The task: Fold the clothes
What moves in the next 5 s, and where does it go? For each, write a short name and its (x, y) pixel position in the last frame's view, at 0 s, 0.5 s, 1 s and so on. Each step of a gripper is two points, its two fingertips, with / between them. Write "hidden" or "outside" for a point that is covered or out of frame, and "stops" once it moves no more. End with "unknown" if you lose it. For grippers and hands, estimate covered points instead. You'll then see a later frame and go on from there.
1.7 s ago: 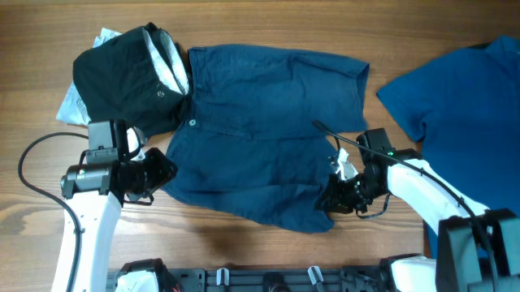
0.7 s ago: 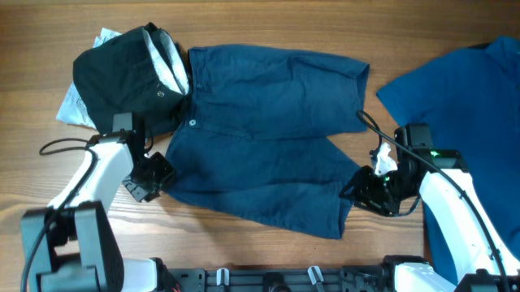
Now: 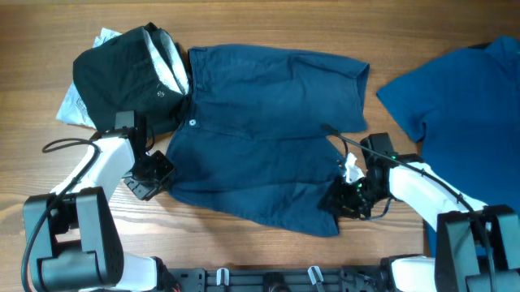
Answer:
dark blue shorts: (269, 135) (269, 133) (269, 133) (269, 131) (269, 129) (270, 125) (271, 120) (272, 121) (275, 120) (283, 100) (283, 101)
robot's left gripper: (167, 188)/(167, 188) (167, 189)/(167, 189) (167, 188)/(167, 188) (168, 190)/(169, 190) (163, 192)/(166, 189) (175, 190)/(175, 190) (163, 200)/(184, 179) (184, 203)/(185, 203) (179, 168)/(179, 168) (181, 85)/(181, 85) (177, 83)/(202, 63)
robot's right gripper: (319, 207)/(326, 211) (324, 211)/(324, 211) (328, 206)/(330, 207) (322, 185)/(322, 185) (320, 180)/(320, 180) (338, 166)/(338, 166) (345, 154)/(345, 154) (346, 154)/(346, 154) (352, 136)/(352, 136) (366, 59)/(366, 59) (369, 55)/(381, 63)

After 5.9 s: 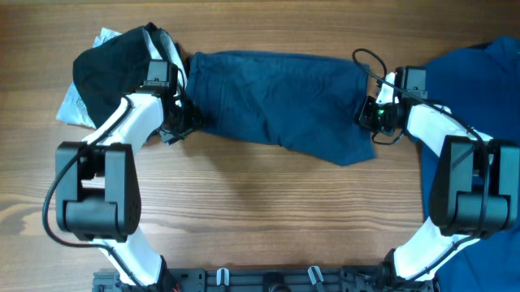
dark blue shorts: (283, 103) (282, 119) (281, 127) (309, 120) (304, 121) (273, 127) (241, 134) (265, 149) (265, 149) (273, 154) (283, 162)
robot's left gripper: (183, 135)/(203, 125) (192, 152)/(192, 152) (176, 166)/(202, 155) (175, 146)/(207, 131) (219, 117)/(245, 102) (249, 110)/(249, 110) (190, 87)/(190, 87) (268, 124)/(293, 125) (223, 113)/(258, 109) (161, 117)/(201, 105) (196, 142)/(231, 126)
robot's right gripper: (357, 117)/(357, 118) (393, 109)/(394, 109) (330, 109)/(330, 109) (374, 97)/(374, 98) (378, 98)/(379, 98) (377, 105)/(377, 105) (404, 81)/(404, 82) (402, 89)/(402, 89) (334, 99)/(350, 101) (307, 179)/(307, 179) (314, 187)/(328, 186)

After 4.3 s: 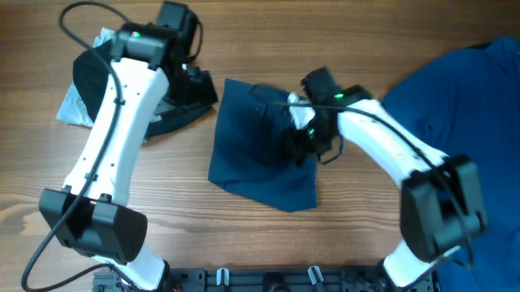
dark blue shorts: (264, 146) (282, 162) (285, 163) (272, 142) (205, 80) (167, 77) (136, 75) stops
robot's left gripper: (168, 115)/(207, 103) (174, 126)/(214, 111) (223, 161)/(253, 146) (262, 156)/(262, 156) (138, 56)/(138, 56) (71, 120)/(88, 90) (106, 143)/(156, 137) (95, 165)/(149, 158) stops
robot's right gripper: (282, 159)/(291, 157) (314, 181)/(321, 180) (314, 187)/(328, 186) (317, 186)/(325, 186) (302, 141)/(324, 141) (302, 148)/(326, 147) (300, 106)/(342, 91) (300, 122)/(341, 110) (314, 112)/(361, 84) (335, 164)/(379, 139) (325, 174)/(364, 154)

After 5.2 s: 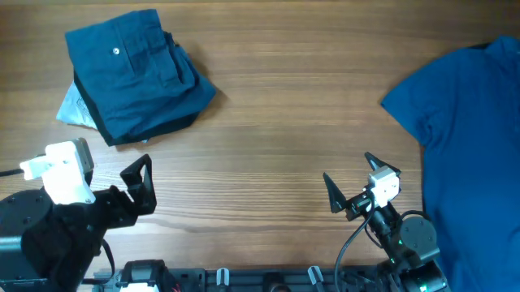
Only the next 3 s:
robot's left gripper: (94, 166)/(148, 158) (91, 185)/(145, 174) (116, 134)/(164, 133) (132, 153)/(175, 153) (138, 155)/(178, 156) stops

